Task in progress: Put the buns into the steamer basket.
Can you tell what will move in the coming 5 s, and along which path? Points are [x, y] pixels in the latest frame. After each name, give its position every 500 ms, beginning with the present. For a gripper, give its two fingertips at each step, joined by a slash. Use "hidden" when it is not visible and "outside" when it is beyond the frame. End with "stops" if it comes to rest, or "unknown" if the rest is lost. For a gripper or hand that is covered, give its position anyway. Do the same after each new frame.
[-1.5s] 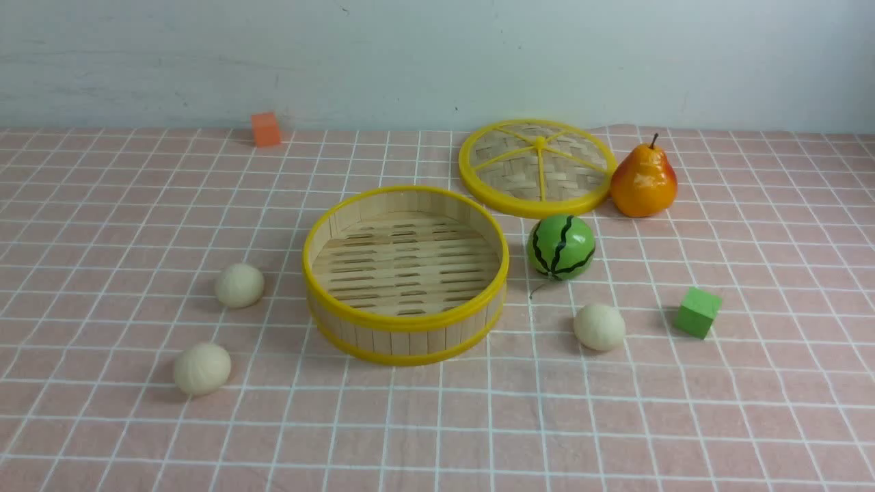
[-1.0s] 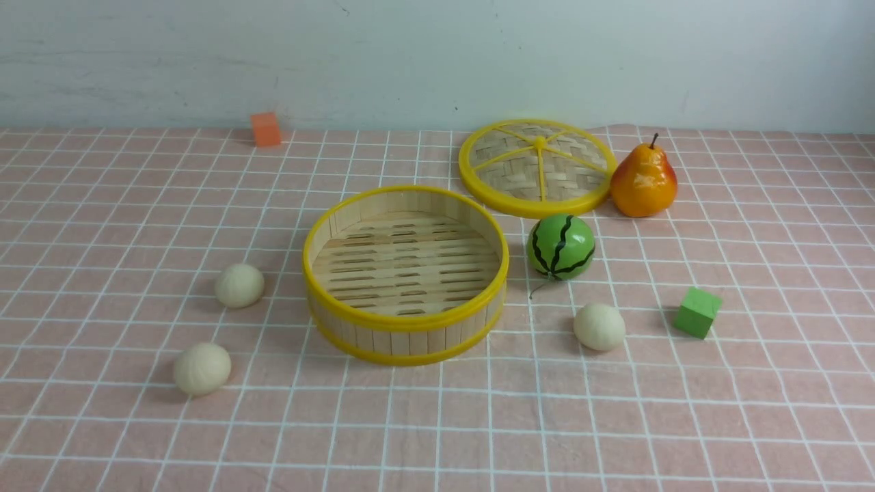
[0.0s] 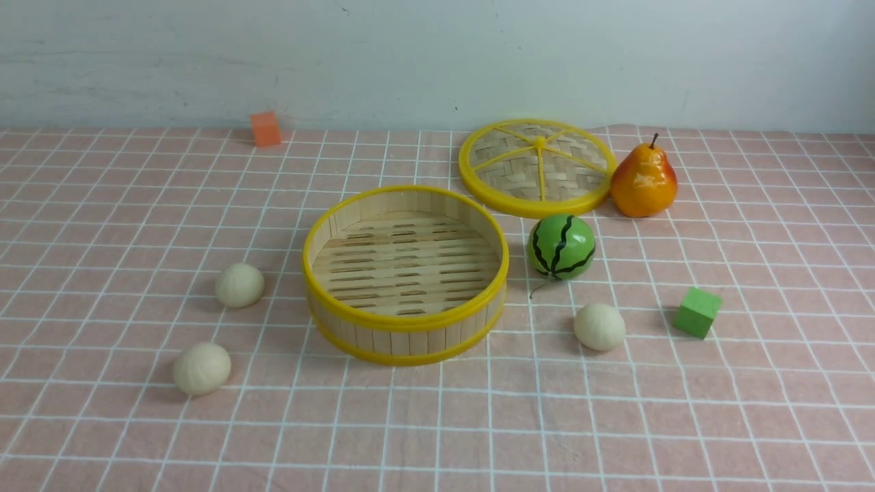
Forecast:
white bun: [239, 286] [239, 286] [239, 286] [239, 286] [239, 286] [239, 286] [248, 285] [241, 286] [239, 284] [238, 277] [330, 181]
robot's left gripper: outside outside outside outside [34, 210]/[34, 210] [208, 219]/[216, 217] [201, 271]/[262, 270] [221, 262]/[273, 257] [226, 274]/[277, 269] [244, 276]/[258, 275] [381, 170]/[383, 170]
robot's right gripper: outside outside outside outside outside [730, 405]/[733, 404] [728, 396]/[733, 395] [720, 390]/[727, 388] [719, 387]/[727, 385] [714, 387]/[724, 384] [712, 386]/[724, 383]

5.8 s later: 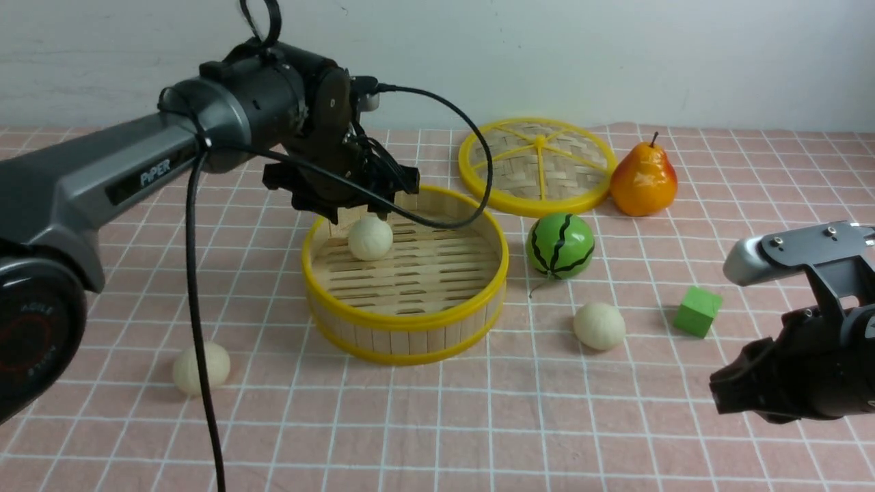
white bun: [202, 369] [202, 369] [203, 370] [262, 313] [348, 247] [375, 288] stops
white bun: [599, 327] [599, 327] [599, 327] [599, 327] [599, 327] [599, 327] [596, 315] [569, 235] [454, 256] [462, 272] [465, 275]
robot's left gripper: [350, 213]/[396, 212] [240, 192]/[285, 194] [169, 333]/[226, 325] [208, 350]/[217, 349] [377, 247]/[386, 247] [367, 233]/[419, 235] [264, 120]/[311, 122] outside outside stops
robot's right gripper: [711, 389]/[725, 386] [711, 398]/[727, 394] [702, 396]/[734, 388] [698, 397]/[738, 387] [699, 388]/[740, 377] [638, 346]/[698, 338] [578, 345]/[622, 331] [572, 250]/[575, 248] [445, 269]/[463, 256] [587, 59]/[622, 44] [807, 322]/[807, 322]

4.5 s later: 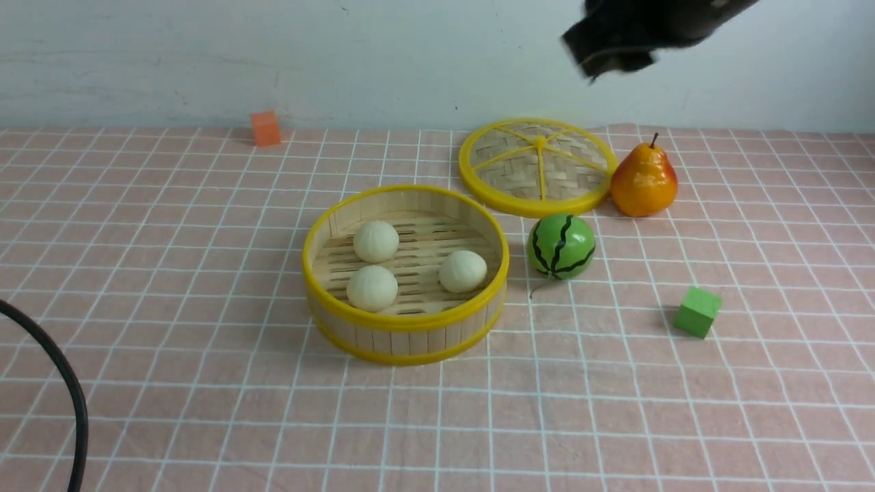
robot's right gripper: [587, 59]/[622, 44] [807, 322]/[807, 322] outside outside outside outside outside stops

